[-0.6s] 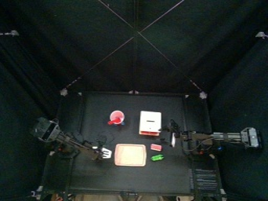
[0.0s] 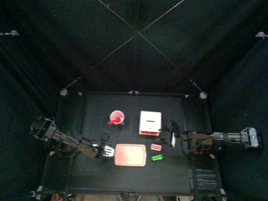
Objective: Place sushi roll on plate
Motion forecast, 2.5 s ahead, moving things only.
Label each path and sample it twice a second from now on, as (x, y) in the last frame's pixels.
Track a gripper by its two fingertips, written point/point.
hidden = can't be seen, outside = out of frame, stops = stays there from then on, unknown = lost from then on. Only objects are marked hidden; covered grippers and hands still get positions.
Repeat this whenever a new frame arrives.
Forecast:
left gripper: (113, 147)/(112, 153) (128, 148)/(127, 154) (131, 149)/(131, 154) (131, 148)/(132, 155) (130, 148)/(132, 155) (130, 148)/(133, 157)

